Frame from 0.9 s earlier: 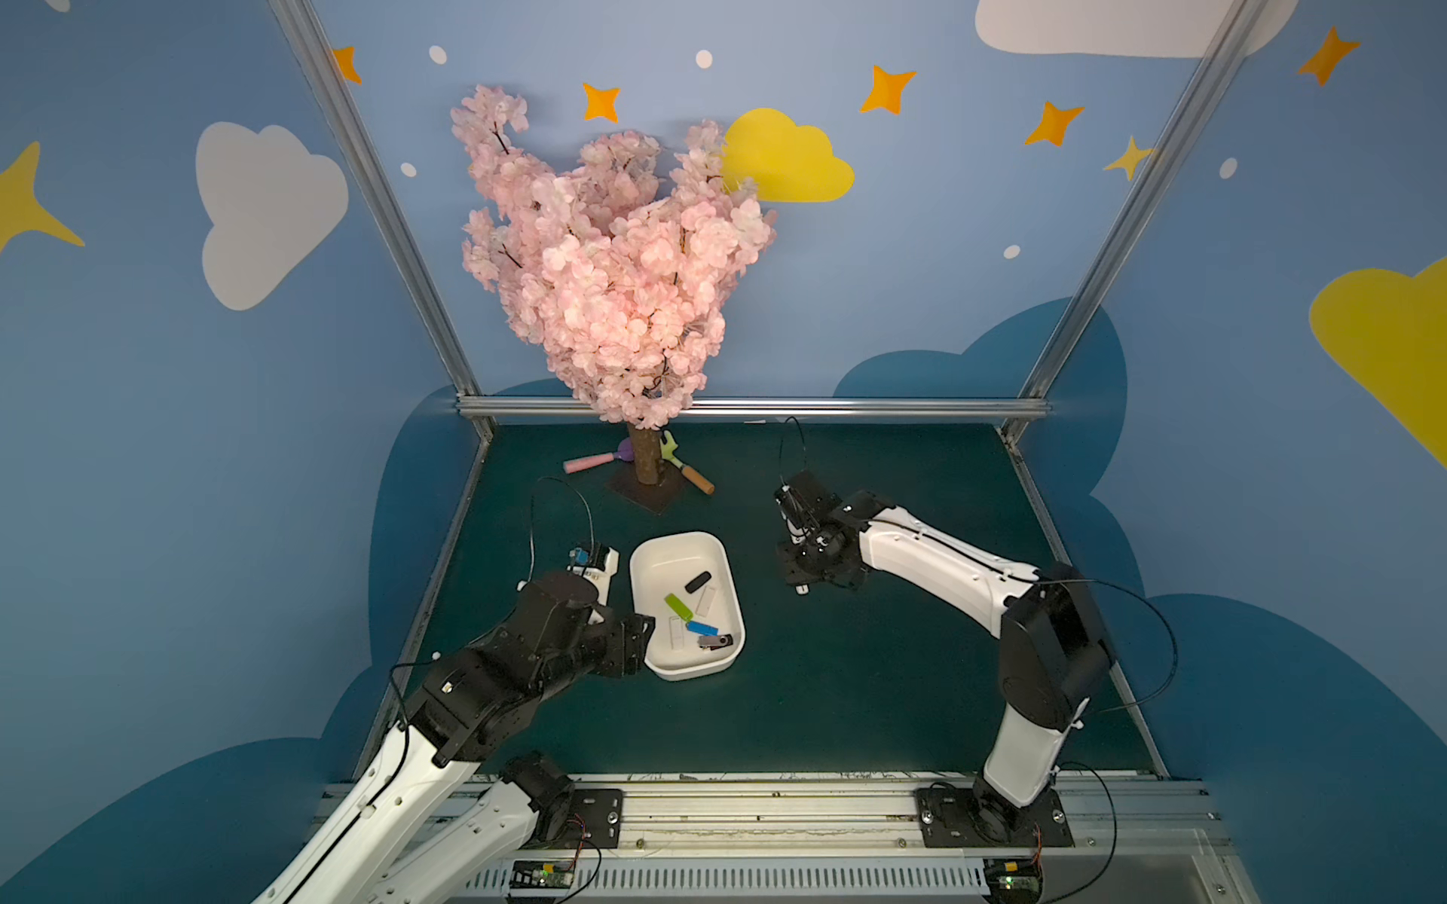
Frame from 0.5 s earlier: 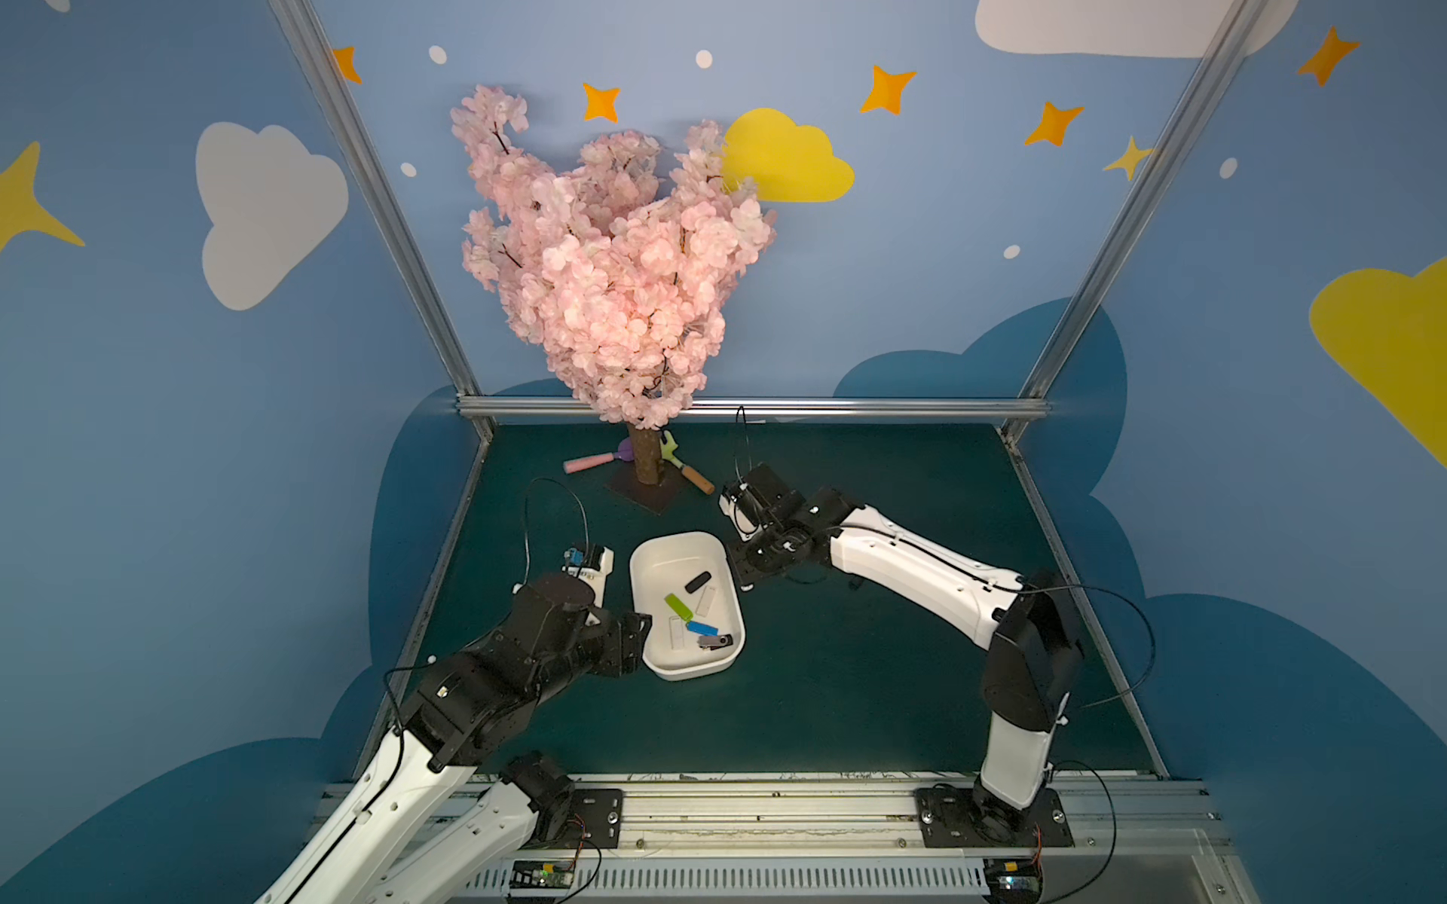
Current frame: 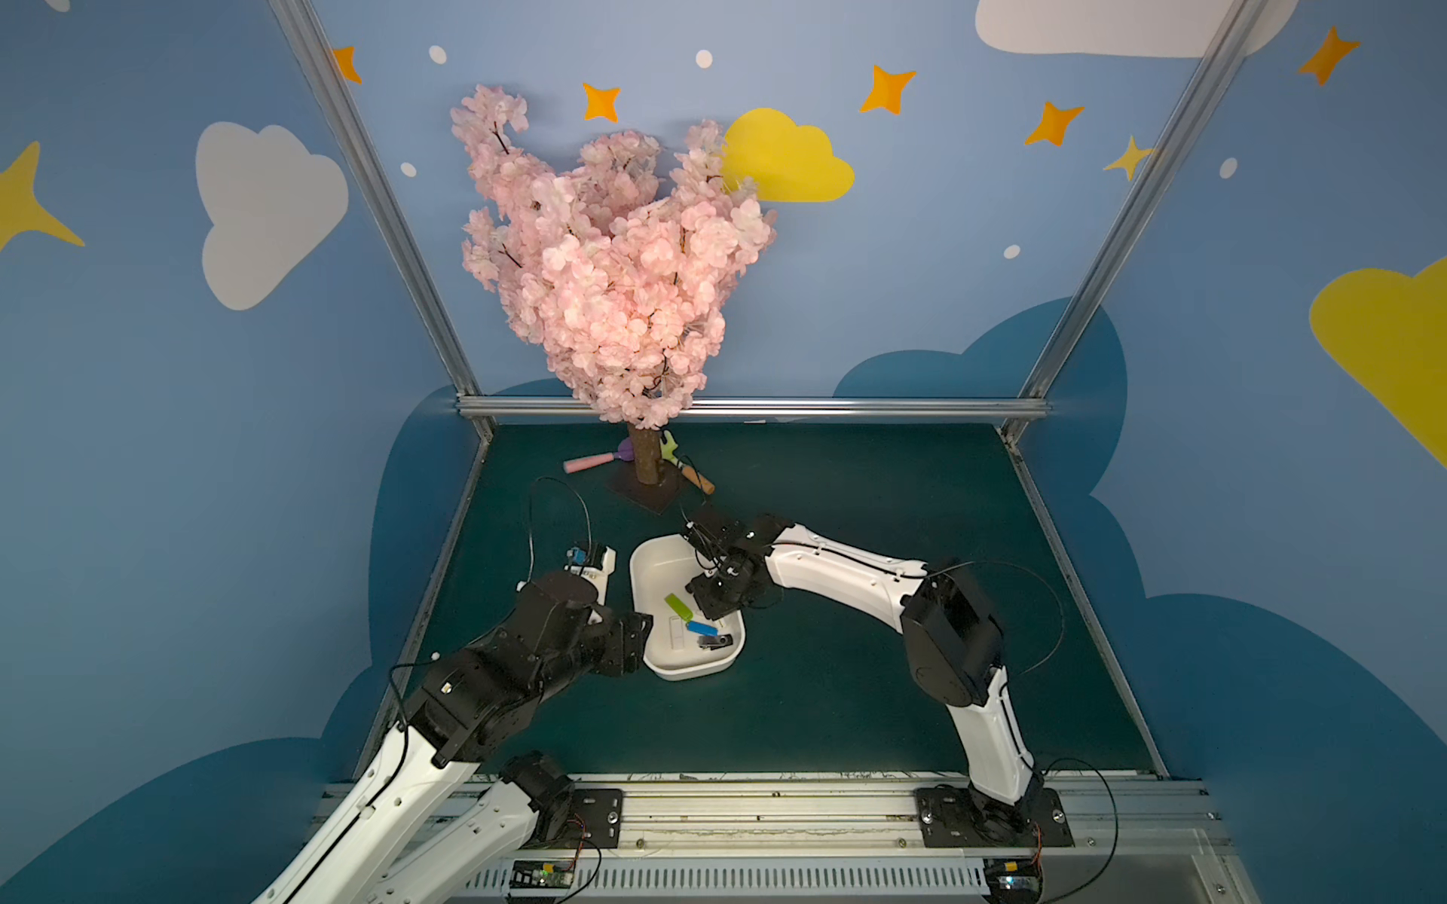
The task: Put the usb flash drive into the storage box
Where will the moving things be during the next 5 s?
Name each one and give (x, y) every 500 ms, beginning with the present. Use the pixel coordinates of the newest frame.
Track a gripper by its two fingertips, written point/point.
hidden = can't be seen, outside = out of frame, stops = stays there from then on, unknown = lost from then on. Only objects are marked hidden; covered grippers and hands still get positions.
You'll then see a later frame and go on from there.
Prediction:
left gripper: (651, 619)/(642, 655) (651, 619)/(642, 655) (713, 617)/(704, 650) (838, 583)/(822, 612) (879, 572)/(864, 598) (881, 571)/(868, 596) (881, 570)/(869, 593) (888, 575)/(873, 600) (894, 578)/(877, 603) (892, 559)/(874, 585) (753, 597)/(742, 619)
right gripper: (705, 615)/(723, 610) (715, 601)/(730, 599) (880, 582)/(885, 567) (941, 586)/(948, 568) (942, 586)/(947, 570) (936, 583)/(941, 567) stops

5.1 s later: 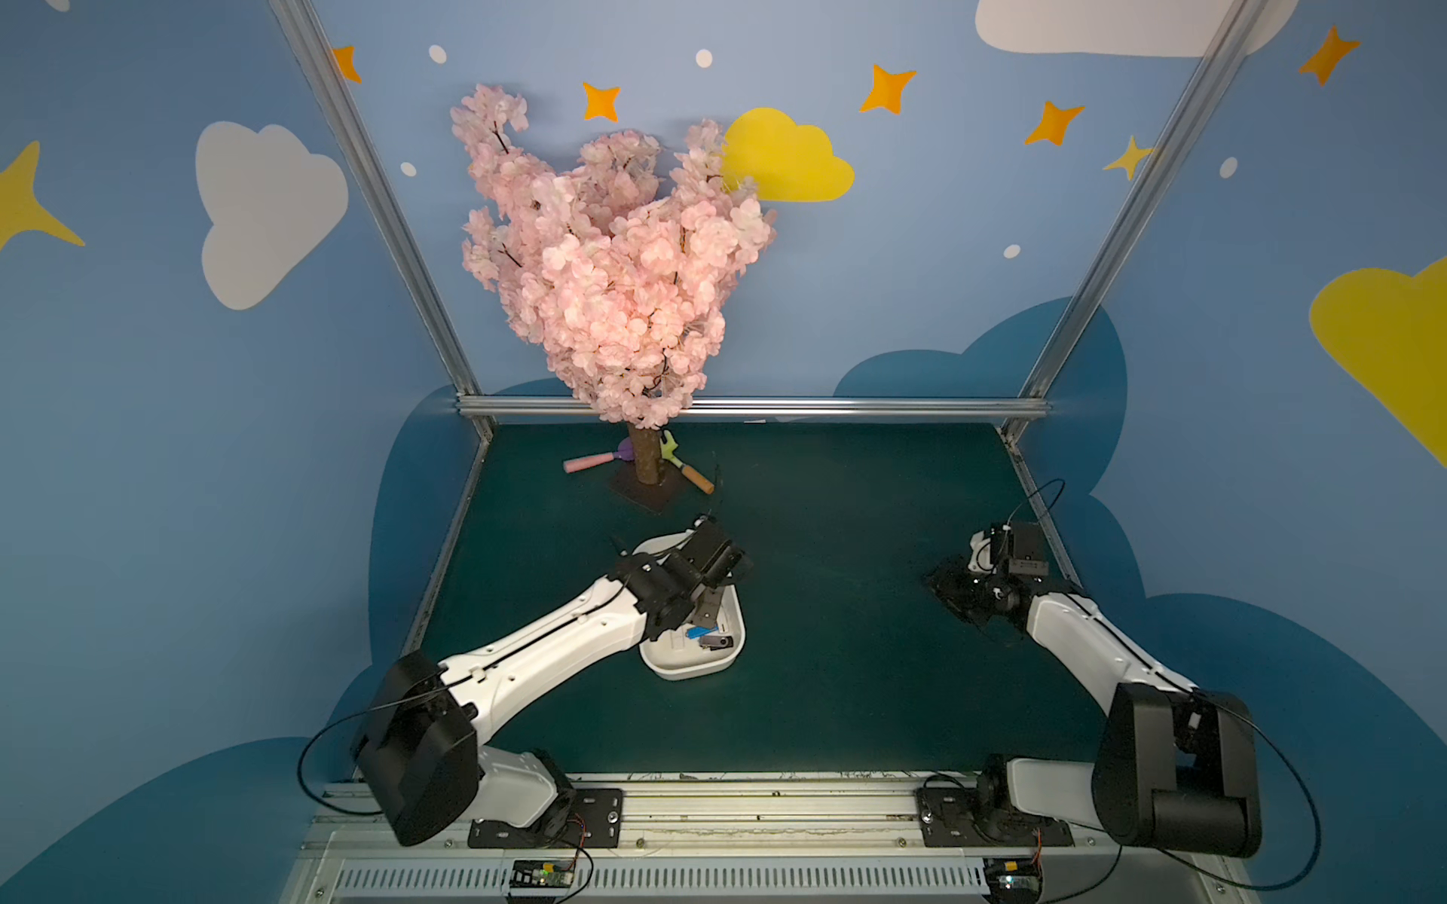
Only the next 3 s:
left gripper: (719, 608)/(710, 628) (703, 619)/(696, 640) (651, 600)/(646, 624) (591, 595)/(595, 618) (582, 595)/(584, 617) (615, 577)/(615, 600) (617, 570)/(617, 593)

